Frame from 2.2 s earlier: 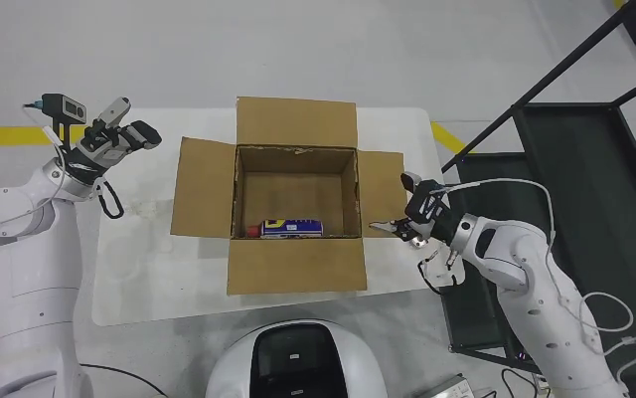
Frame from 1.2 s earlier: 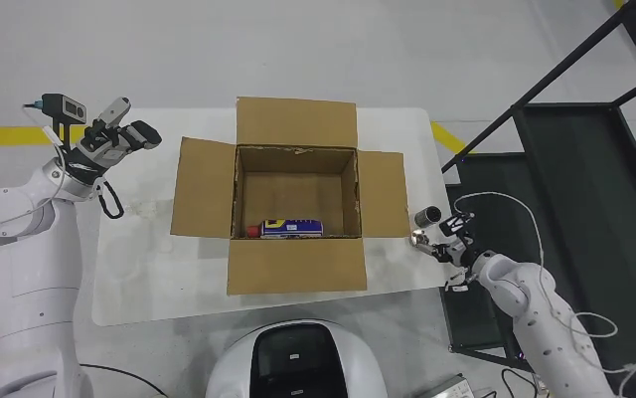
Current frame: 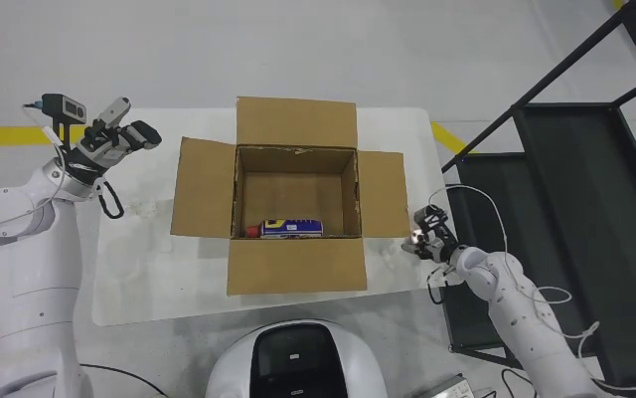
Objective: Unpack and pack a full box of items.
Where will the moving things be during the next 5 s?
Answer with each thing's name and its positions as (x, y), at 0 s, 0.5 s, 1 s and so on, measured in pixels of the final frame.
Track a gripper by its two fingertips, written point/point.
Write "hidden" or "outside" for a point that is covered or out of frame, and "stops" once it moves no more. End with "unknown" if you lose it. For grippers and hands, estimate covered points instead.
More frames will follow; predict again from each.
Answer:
silver metal flange: (419, 238) (423, 234) (436, 230) (407, 211) (398, 207) (356, 194) (313, 194) (280, 196) (278, 197) (285, 194) (291, 190)
robot's right gripper: (399, 248)/(433, 227) (409, 237)/(421, 230) (424, 238)/(436, 229) (396, 213)/(407, 199) (384, 214)/(395, 200) (355, 205)/(365, 189) (279, 199)/(285, 181) (272, 205)/(277, 188) (268, 212)/(276, 187) (261, 227)/(262, 172) (345, 216)/(363, 162)

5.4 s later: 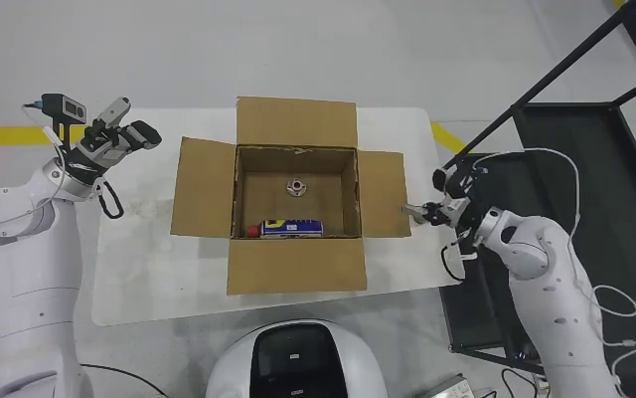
dark metal cylinder: (425, 213) (425, 213) (425, 213) (425, 213) (422, 212) (430, 189) (386, 185) (342, 182) (321, 188) (314, 200) (314, 202)
robot's left gripper: (158, 125)/(122, 100) (158, 125)/(122, 100) (158, 125)/(122, 100) (158, 125)/(122, 100) (158, 125)/(122, 100) (158, 125)/(122, 100) (158, 125)/(122, 100) (158, 125)/(122, 100) (158, 125)/(122, 100) (158, 125)/(122, 100) (163, 139)/(134, 114)
robot's right gripper: (401, 211)/(432, 173) (416, 223)/(451, 199) (409, 222)/(446, 206) (407, 219)/(443, 206) (404, 217)/(428, 209) (421, 190)/(433, 185) (393, 164)/(404, 152) (321, 185)/(329, 170) (309, 200)/(315, 186) (305, 211)/(315, 191) (291, 225)/(303, 176)

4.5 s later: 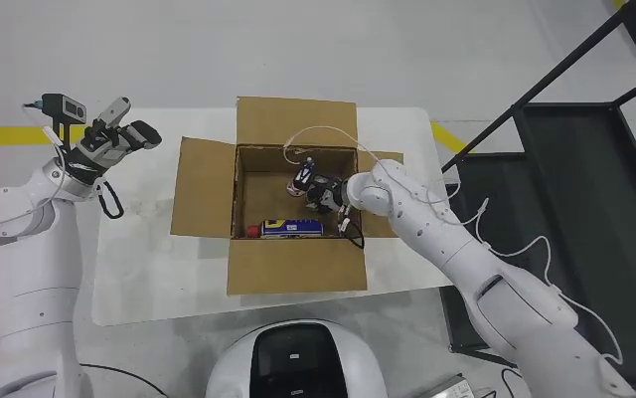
robot's left gripper: (158, 125)/(122, 100) (163, 139)/(134, 114) (176, 163)/(159, 135) (199, 151)/(176, 126) (229, 144)/(209, 121) (262, 161)/(258, 136) (247, 153)/(241, 124) (251, 161)/(248, 134) (252, 164)/(252, 140) (230, 141)/(221, 118) (212, 122)/(205, 102)
robot's right gripper: (305, 211)/(315, 191) (291, 225)/(303, 176) (308, 242)/(320, 188) (310, 234)/(324, 183) (405, 162)/(418, 170) (401, 181)/(413, 194) (407, 179)/(391, 188) (343, 203)/(347, 200) (322, 203)/(343, 197) (322, 194)/(339, 192) (368, 225)/(371, 233)

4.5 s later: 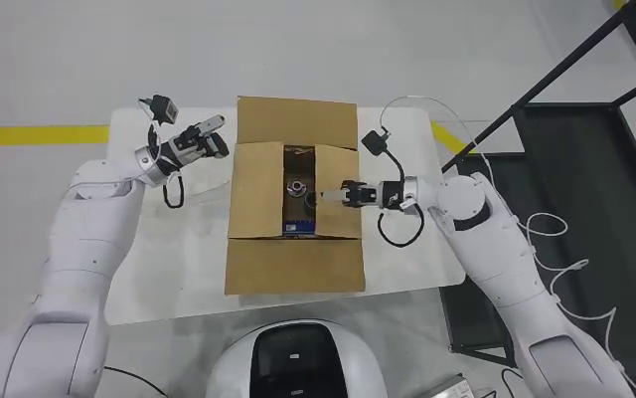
robot's left gripper: (230, 141)/(221, 118) (212, 122)/(205, 102) (212, 126)/(207, 106) (219, 121)/(229, 104) (231, 127)/(240, 107) (238, 120)/(242, 100) (240, 125)/(241, 110) (241, 131)/(244, 119) (250, 141)/(255, 132) (253, 157)/(261, 151) (235, 135)/(222, 131)
robot's right gripper: (322, 194)/(339, 192) (368, 225)/(371, 233) (368, 221)/(371, 232) (367, 243)/(368, 268) (352, 249)/(357, 272) (359, 243)/(352, 273) (379, 205)/(349, 247) (374, 178)/(349, 212) (368, 182)/(351, 208) (377, 171)/(353, 194) (389, 146)/(361, 173)

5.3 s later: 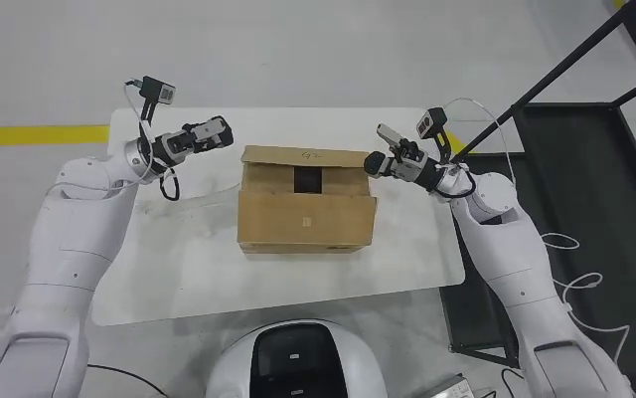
robot's left gripper: (235, 127)/(221, 125) (248, 136)/(243, 132) (249, 137)/(246, 131) (250, 137)/(246, 129) (246, 137)/(242, 130) (243, 139)/(238, 131) (235, 144)/(228, 134) (228, 145)/(219, 135) stops
robot's right gripper: (382, 124)/(364, 159) (380, 137)/(367, 176) (376, 135)/(361, 176) (372, 158)/(358, 187) (359, 157)/(355, 177) (359, 156)/(359, 183) (354, 165)/(361, 189) stops

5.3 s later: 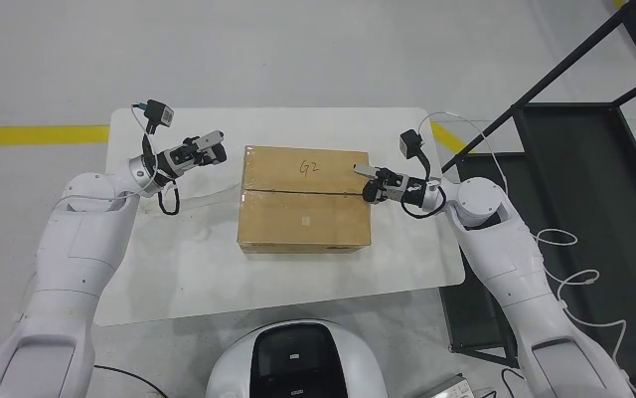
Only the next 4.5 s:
clear tape strip: (193, 202) (193, 202) (193, 202) (193, 202) (193, 202) (193, 200) (195, 196) (196, 192) (205, 179) (227, 173)
robot's left gripper: (228, 145)/(219, 135) (228, 145)/(219, 135) (212, 183)/(190, 169) (208, 210)/(181, 193) (208, 212)/(178, 190) (213, 218)/(188, 191) (214, 208)/(199, 182) (205, 190)/(200, 182) (208, 177)/(208, 177) (245, 171)/(245, 171)

